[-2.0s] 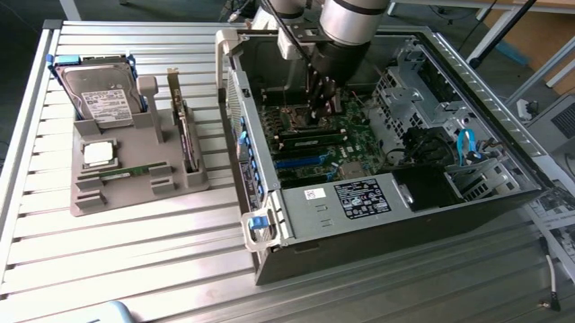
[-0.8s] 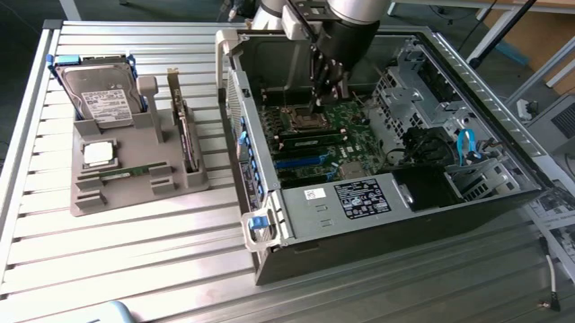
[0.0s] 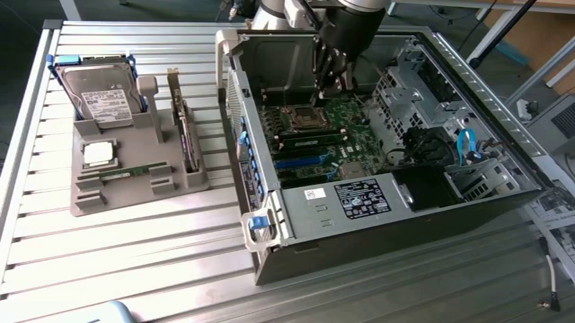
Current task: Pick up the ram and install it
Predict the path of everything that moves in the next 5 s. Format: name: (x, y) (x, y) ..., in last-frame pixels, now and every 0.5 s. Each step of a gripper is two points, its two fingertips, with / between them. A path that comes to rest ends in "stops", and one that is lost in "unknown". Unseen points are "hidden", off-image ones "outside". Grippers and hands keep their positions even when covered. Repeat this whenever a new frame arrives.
gripper: (319, 104)/(319, 104) (320, 104)/(320, 104) (325, 103)/(325, 103) (331, 103)/(331, 103) (336, 102)/(336, 103) (337, 102)/(337, 102) (337, 101)/(337, 101) (339, 98)/(339, 99) stops

